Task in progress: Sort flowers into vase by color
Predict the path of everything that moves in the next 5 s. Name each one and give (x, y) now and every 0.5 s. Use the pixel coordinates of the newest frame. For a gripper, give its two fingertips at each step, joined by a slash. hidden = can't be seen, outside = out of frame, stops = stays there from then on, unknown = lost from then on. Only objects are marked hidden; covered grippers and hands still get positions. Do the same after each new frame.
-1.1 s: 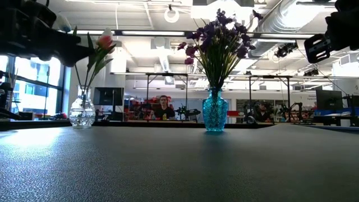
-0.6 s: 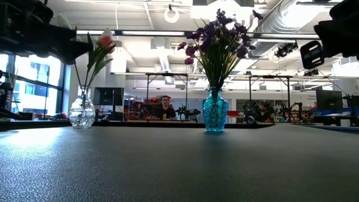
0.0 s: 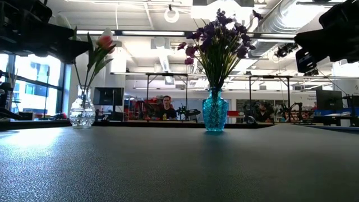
right gripper: (294, 39)/(296, 38) (280, 48)/(282, 47) (278, 51)/(280, 49) (276, 53)/(278, 52) stops

